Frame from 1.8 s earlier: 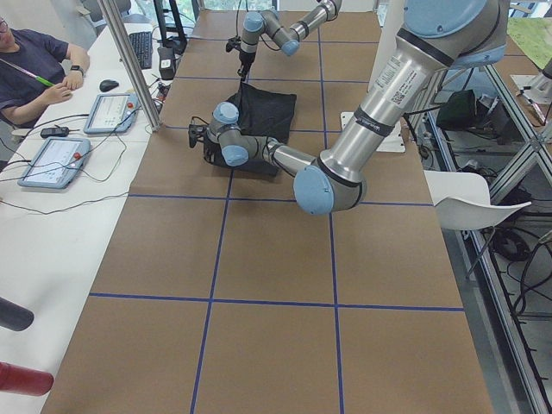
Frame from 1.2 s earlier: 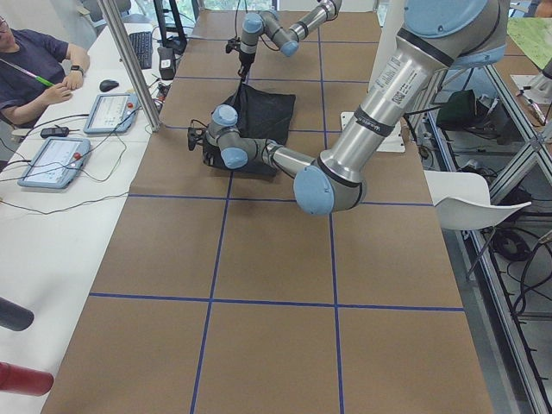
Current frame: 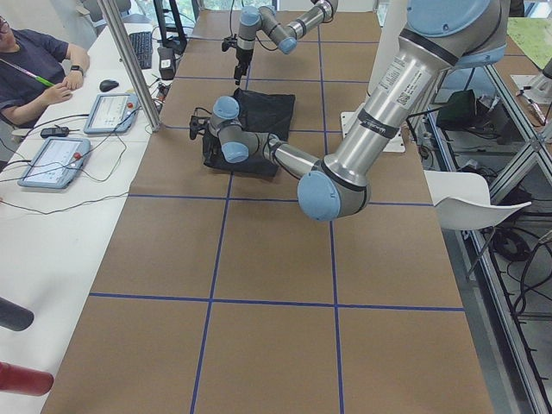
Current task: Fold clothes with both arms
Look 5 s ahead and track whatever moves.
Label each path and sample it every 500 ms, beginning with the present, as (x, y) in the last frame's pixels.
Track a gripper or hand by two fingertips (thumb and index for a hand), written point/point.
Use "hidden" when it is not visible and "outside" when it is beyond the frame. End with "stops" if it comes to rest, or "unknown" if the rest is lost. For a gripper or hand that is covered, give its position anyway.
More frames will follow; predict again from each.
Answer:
black T-shirt: (250, 133) (250, 133) (250, 133) (250, 133) (250, 133) (250, 133) (241, 136) (232, 140) (225, 142) (220, 143) (219, 143)
robot's left gripper: (211, 158)/(213, 139) (233, 161)/(235, 141) (262, 172)/(265, 152) (273, 177)/(276, 158) (275, 171)/(275, 166) (272, 168)/(272, 167) (236, 173)/(236, 172) (187, 180)/(187, 179) (167, 177)/(168, 177) (147, 172)/(160, 159) (156, 176)/(171, 160)
robot's right gripper: (238, 85)/(244, 76) (241, 87)/(246, 78) (241, 87)/(246, 78) (241, 87)/(246, 78) (241, 87)/(246, 78) (241, 87)/(246, 78) (242, 87)/(246, 78) (242, 87)/(246, 78) (242, 87)/(246, 78) (243, 89)/(246, 79) (238, 99)/(241, 91)

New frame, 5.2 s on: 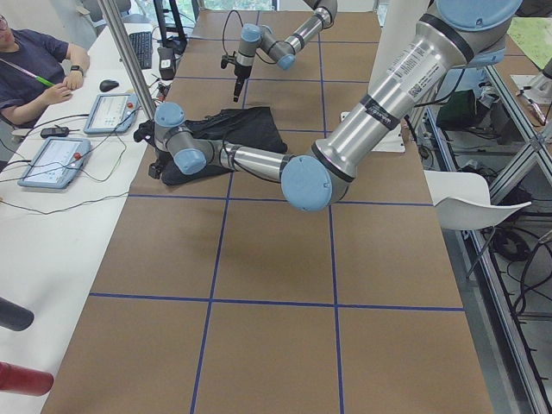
black T-shirt: (219, 143) (219, 143) (219, 143) (219, 143) (219, 143) (223, 142) (234, 140) (246, 137) (256, 135) (263, 132) (267, 130)
human hand on the right: (64, 83)/(68, 88) (47, 62)/(50, 66) (30, 40)/(32, 45) (26, 28)/(24, 28) (25, 23)/(20, 19) stops
robot's left gripper: (158, 177)/(173, 161) (164, 177)/(180, 161) (169, 175)/(184, 159) (172, 174)/(187, 158) (172, 173)/(187, 156) (172, 173)/(187, 156) (172, 174)/(187, 157) (174, 174)/(189, 157) (177, 176)/(192, 159) (180, 176)/(194, 159) (188, 179)/(200, 161)
robot's right gripper: (235, 102)/(238, 94) (236, 107)/(238, 99) (240, 112)/(244, 104) (247, 116)/(249, 108) (248, 116)/(250, 110) (250, 112)/(250, 111) (257, 105)/(257, 104) (279, 107)/(279, 106) (299, 109)/(299, 108) (306, 104)/(306, 104) (304, 103)/(304, 99)

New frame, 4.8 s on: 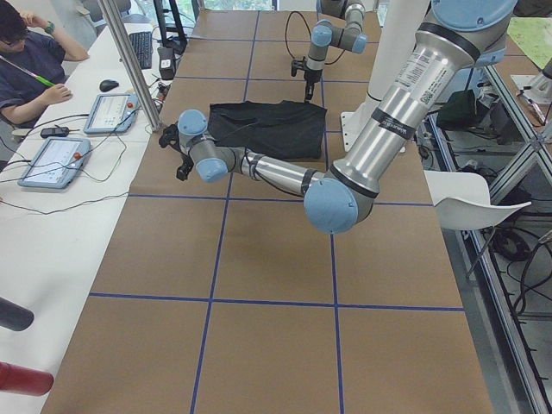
robot's right gripper: (306, 104)/(306, 102) (303, 104)/(302, 94) (316, 111)/(309, 99) (319, 113)/(313, 104) (319, 114)/(314, 107) (319, 114)/(315, 109) (318, 114)/(315, 110) (316, 111)/(316, 111) (317, 104)/(317, 104) (329, 105)/(329, 105) (323, 106)/(321, 99)

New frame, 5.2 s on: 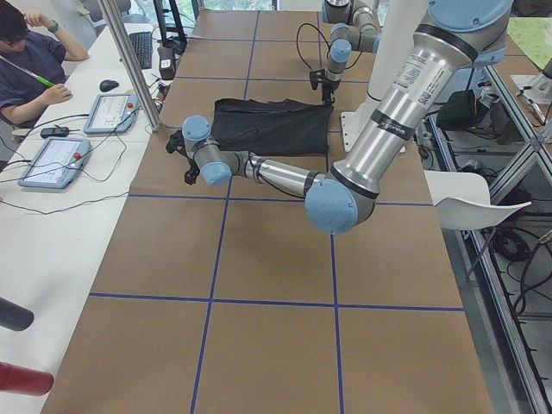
robot's left gripper: (196, 179)/(207, 160) (232, 163)/(238, 143) (281, 149)/(281, 129) (317, 147)/(313, 128) (323, 151)/(316, 133) (326, 154)/(319, 136) (325, 152)/(320, 138) (325, 153)/(320, 140) (325, 152)/(321, 142) (323, 146)/(323, 145) (323, 145)/(323, 144)
robot's right gripper: (315, 102)/(313, 91) (304, 91)/(305, 80) (303, 88)/(308, 80) (305, 90)/(312, 85) (304, 89)/(313, 86) (306, 90)/(314, 87) (307, 91)/(315, 87) (308, 91)/(316, 88) (308, 91)/(316, 88) (313, 95)/(320, 91) (317, 103)/(324, 97)

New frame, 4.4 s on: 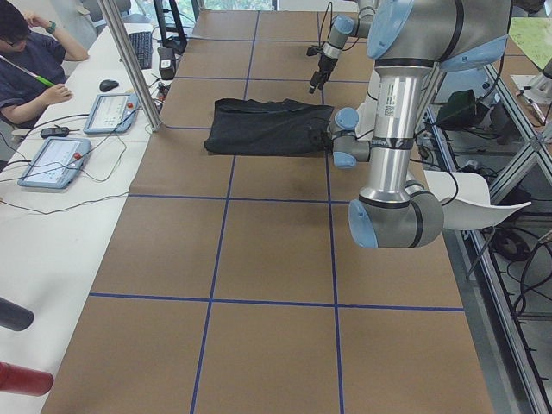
robot's left gripper: (323, 146)/(323, 145) (323, 145)/(323, 144) (323, 144)/(323, 143) (323, 144)/(323, 143) (323, 144)/(323, 143) (323, 143)/(323, 142) (323, 143)/(323, 142) (323, 143)/(323, 142) (325, 140)/(325, 139) (332, 127)/(332, 126) (333, 113)/(332, 112)
robot's right gripper: (311, 93)/(319, 90) (317, 102)/(324, 97) (316, 104)/(322, 98) (312, 110)/(317, 103) (310, 111)/(315, 104) (310, 111)/(315, 105) (312, 111)/(314, 108) (312, 110)/(313, 109) (313, 107)/(313, 106) (323, 100)/(323, 100) (320, 86)/(321, 85)

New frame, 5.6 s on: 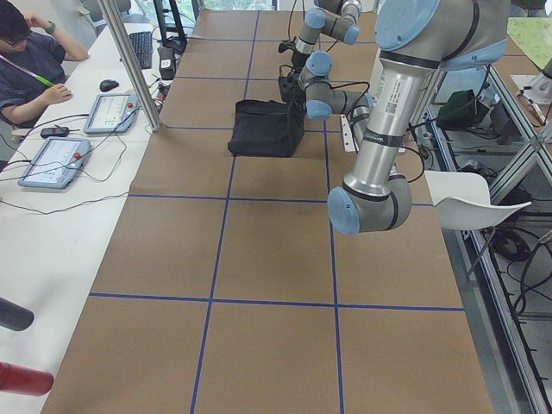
black T-shirt: (268, 126) (264, 126) (261, 126) (259, 127) stops
robot's left gripper: (296, 103)/(296, 102) (266, 112)/(266, 111) (247, 124)/(247, 123) (239, 134)/(239, 133) (232, 134)/(232, 119) (229, 137)/(232, 119) (229, 137)/(232, 119) (231, 137)/(233, 118) (234, 134)/(236, 115) (235, 135)/(238, 116) (230, 149)/(236, 131)
robot's right gripper: (289, 90)/(290, 90) (273, 92)/(273, 92) (262, 95)/(262, 94) (252, 101)/(252, 100) (243, 97)/(248, 93) (260, 105)/(266, 96) (276, 118)/(279, 110) (258, 112)/(258, 112) (229, 108)/(229, 108) (221, 98)/(221, 98) (228, 88)/(230, 79)

